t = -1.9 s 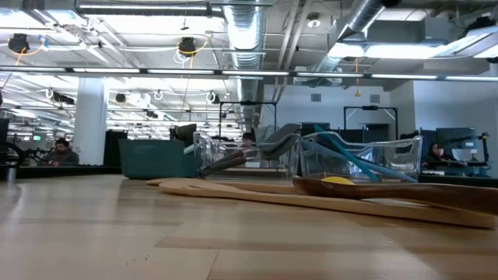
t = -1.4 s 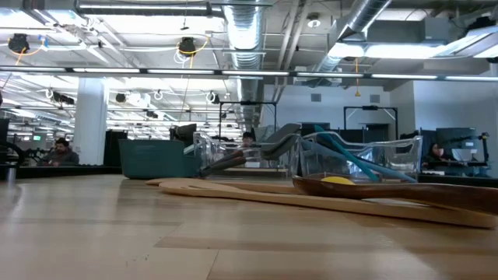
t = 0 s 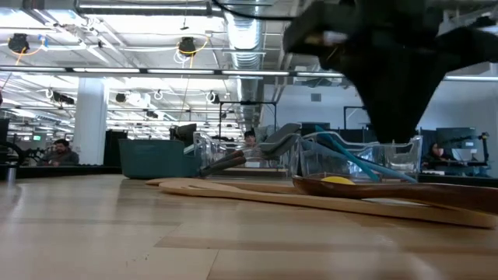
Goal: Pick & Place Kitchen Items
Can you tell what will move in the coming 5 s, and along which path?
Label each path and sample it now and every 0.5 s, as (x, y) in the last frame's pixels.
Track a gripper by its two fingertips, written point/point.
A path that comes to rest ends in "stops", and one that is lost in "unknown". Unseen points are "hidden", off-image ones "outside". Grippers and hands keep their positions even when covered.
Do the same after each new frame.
yellow plastic spoon: (405, 190) (410, 190) (416, 191) (414, 189) (412, 115) (397, 59) (372, 47) (346, 35) (327, 56) (324, 86) (326, 119)
dark brown wooden spoon: (398, 192) (397, 194) (395, 195) (392, 195) (389, 195) stops
robot's left gripper: outside outside outside outside outside outside outside outside outside outside (224, 10)/(228, 1)
robot's right gripper: (390, 146)/(402, 146) (366, 179)/(385, 177) (370, 213)/(388, 212) (382, 214)/(386, 213) (394, 140)/(397, 140) (358, 39)/(361, 41) (349, 15)/(351, 16) (335, 41)/(336, 41) (316, 55)/(317, 55) (314, 90)/(315, 90) (317, 119)/(318, 119)

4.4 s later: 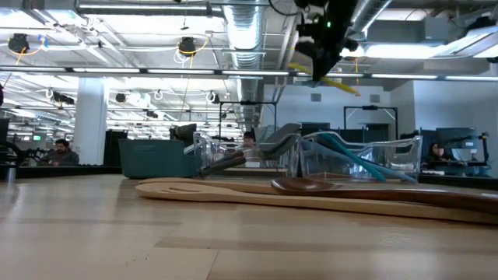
yellow plastic spoon: (324, 79) (324, 116) (334, 132) (335, 138) (336, 150) stops
robot's left gripper: outside (224, 9)/(229, 0) (224, 10)/(228, 2) (224, 11)/(228, 2) (224, 11)/(228, 2) (224, 11)/(229, 1) (224, 11)/(228, 1) (225, 10)/outside (227, 3)/outside outside outside
robot's right gripper: (315, 81)/(316, 81) (316, 117)/(317, 117) (326, 133)/(328, 132) (325, 138)/(329, 136) (311, 120)/(317, 116) (311, 52)/(317, 53) outside/(321, 4) outside outside outside outside

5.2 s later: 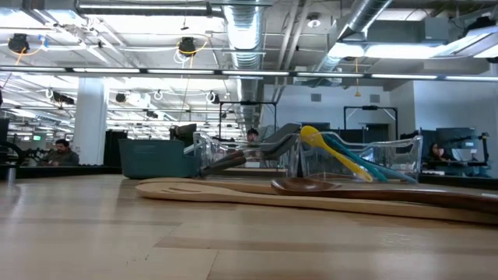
robot's right gripper: outside outside outside (383, 19)/(384, 19) (400, 88)/(406, 92) (436, 163)/(437, 162) (417, 136)/(419, 139) (378, 117)/(384, 123) (357, 137)/(370, 147) (372, 208)/(381, 206) (381, 214)/(384, 212)

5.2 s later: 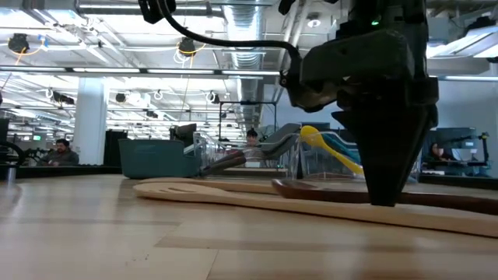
dark brown wooden spoon: (387, 198) (377, 99) (366, 1) (361, 1) (355, 1) (348, 4) (363, 2) (346, 5) (339, 58) (344, 90) (348, 122)
robot's right gripper: (384, 211)/(386, 211) (353, 129)/(354, 130) (316, 11)/(317, 13) outside outside (331, 3)/(332, 4) outside (333, 5)/(333, 6) (331, 58)/(332, 59) (351, 104)/(352, 104) (342, 124)/(343, 123)

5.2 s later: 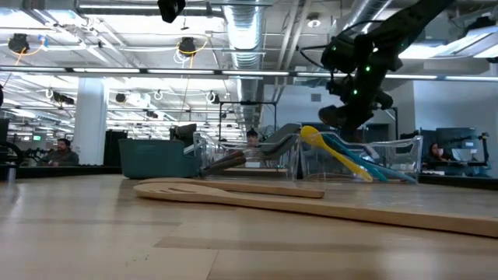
dark brown wooden spoon: (350, 135) (353, 143) (356, 150) (359, 156) stops
robot's left gripper: outside outside outside outside outside outside outside outside outside (225, 21)/(220, 1) (201, 76)/(196, 60)
robot's right gripper: (344, 133)/(345, 133) (342, 147)/(347, 144) (340, 128)/(350, 122) (308, 71)/(312, 74) (297, 26)/(298, 31) outside outside outside outside outside (321, 0)/(323, 5)

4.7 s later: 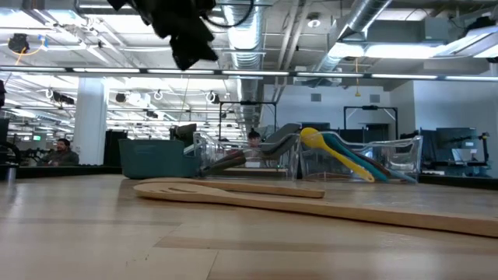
robot's left gripper: (216, 57)/(212, 40) (195, 75)/(189, 58) (194, 94)/(184, 85) (188, 91)/(180, 81) (165, 49)/(158, 35) (145, 0)/outside outside outside outside outside outside
robot's right gripper: outside (324, 25)/(326, 29) (330, 59)/(331, 63) (302, 102)/(305, 104) (267, 97)/(270, 101) (219, 56)/(223, 62) (193, 1)/(194, 2) outside (215, 53)/(215, 53) (210, 127)/(210, 127) (229, 139)/(229, 139)

